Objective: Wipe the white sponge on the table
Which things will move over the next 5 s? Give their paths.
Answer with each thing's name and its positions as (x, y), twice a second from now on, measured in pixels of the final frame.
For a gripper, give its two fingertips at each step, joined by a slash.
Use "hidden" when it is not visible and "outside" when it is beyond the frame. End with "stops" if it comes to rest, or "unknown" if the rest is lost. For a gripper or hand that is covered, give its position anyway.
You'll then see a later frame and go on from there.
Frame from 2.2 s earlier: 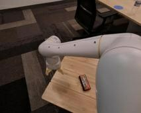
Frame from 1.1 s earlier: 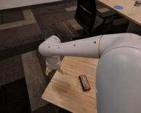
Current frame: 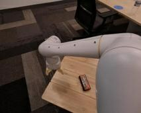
robot's right gripper: (49, 74)/(63, 73) (49, 74)/(63, 73) (49, 74)/(63, 73) (49, 74)/(63, 73) (49, 74)/(63, 73) (57, 71)/(70, 70) (68, 70)/(81, 68) (76, 70)/(89, 67) (80, 72)/(93, 69) (97, 75)/(109, 71) (100, 76)/(111, 72)

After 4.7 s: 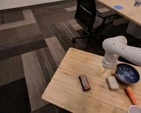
white sponge: (113, 83) (113, 83) (113, 83) (113, 83) (113, 83) (110, 82) (102, 81) (95, 79) (93, 74) (100, 76) (107, 78)
robot's right gripper: (100, 76)/(111, 71) (102, 77)/(113, 73) (107, 81)/(119, 78) (108, 84)/(120, 81) (107, 85)/(119, 82) (107, 83)/(116, 81) (106, 82)/(107, 82) (92, 77)/(93, 76) (92, 66)/(93, 65) (107, 66)/(108, 66) (108, 73)/(108, 72)

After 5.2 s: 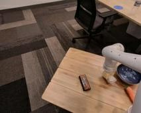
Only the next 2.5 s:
white sponge: (109, 78) (102, 81) (95, 78) (88, 72) (91, 64) (96, 62)
robot's right gripper: (107, 76)/(108, 76) (100, 81)/(101, 80) (91, 77)/(92, 76) (84, 69)/(84, 69) (88, 64)/(89, 64) (96, 61)/(97, 60)

